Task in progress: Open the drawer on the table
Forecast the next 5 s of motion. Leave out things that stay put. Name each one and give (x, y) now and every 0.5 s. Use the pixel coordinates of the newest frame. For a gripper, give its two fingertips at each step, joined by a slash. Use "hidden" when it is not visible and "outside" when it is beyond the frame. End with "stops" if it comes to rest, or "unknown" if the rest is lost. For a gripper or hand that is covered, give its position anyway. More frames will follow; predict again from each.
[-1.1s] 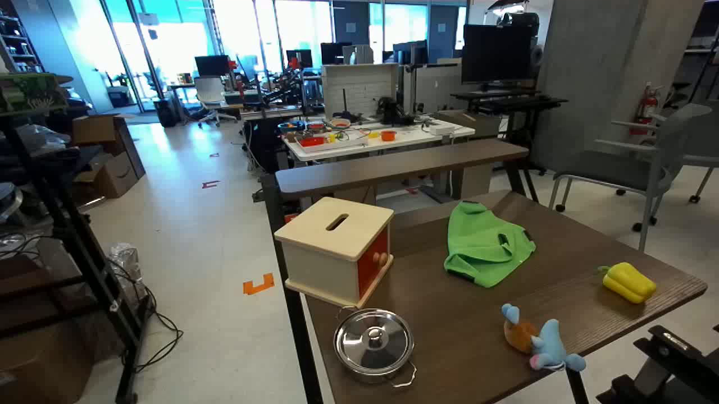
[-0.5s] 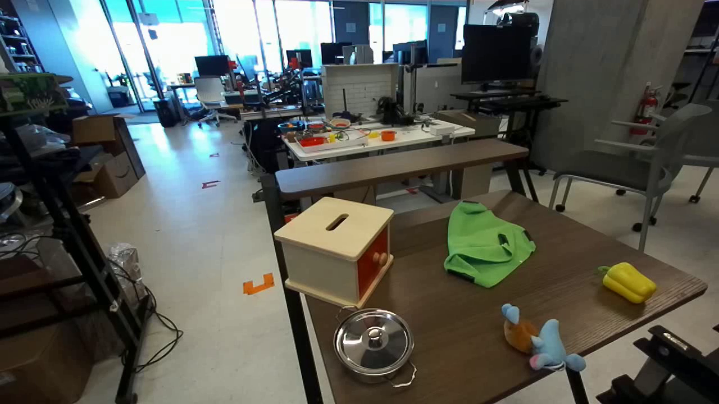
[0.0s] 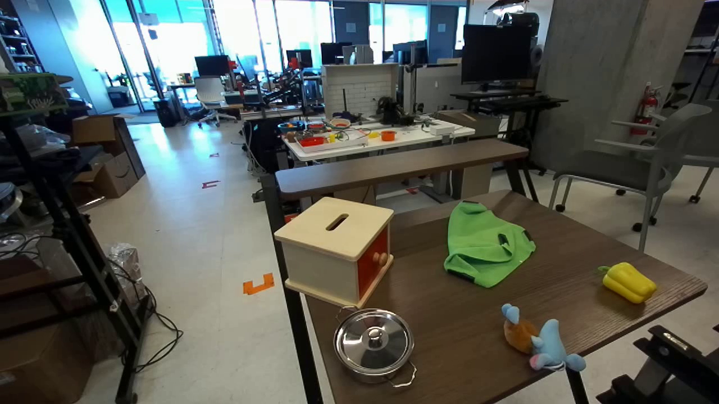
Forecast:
gripper: outside outside outside outside (684, 123)/(674, 137) (579, 186)/(569, 210) (539, 207)/(528, 234) (540, 209)/(530, 237) (535, 238)/(527, 272) (491, 247)/(476, 285) (444, 242)/(423, 276)

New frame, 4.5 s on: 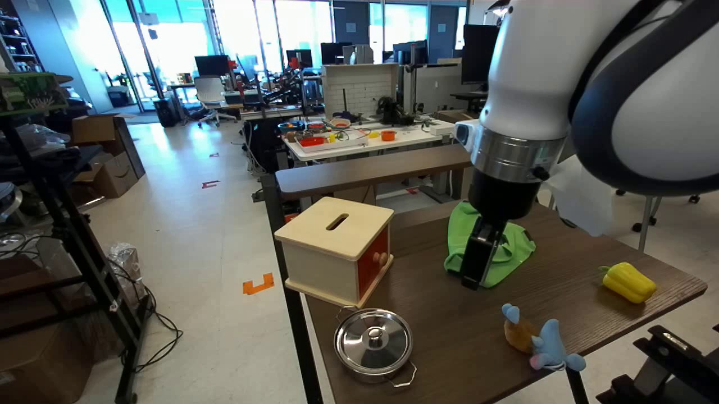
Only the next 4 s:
wooden drawer with red front: (342, 254) (342, 254) (342, 254) (342, 254) (342, 254) (343, 254) (361, 258) (377, 262) (381, 263)
gripper: (486, 247)/(471, 285) (442, 242)/(421, 276) (412, 251)/(386, 283) (399, 251)/(372, 279) (389, 260)/(378, 272) (390, 263)/(382, 272) (411, 269)/(404, 278) (430, 274)/(423, 283) (451, 267)/(433, 293)

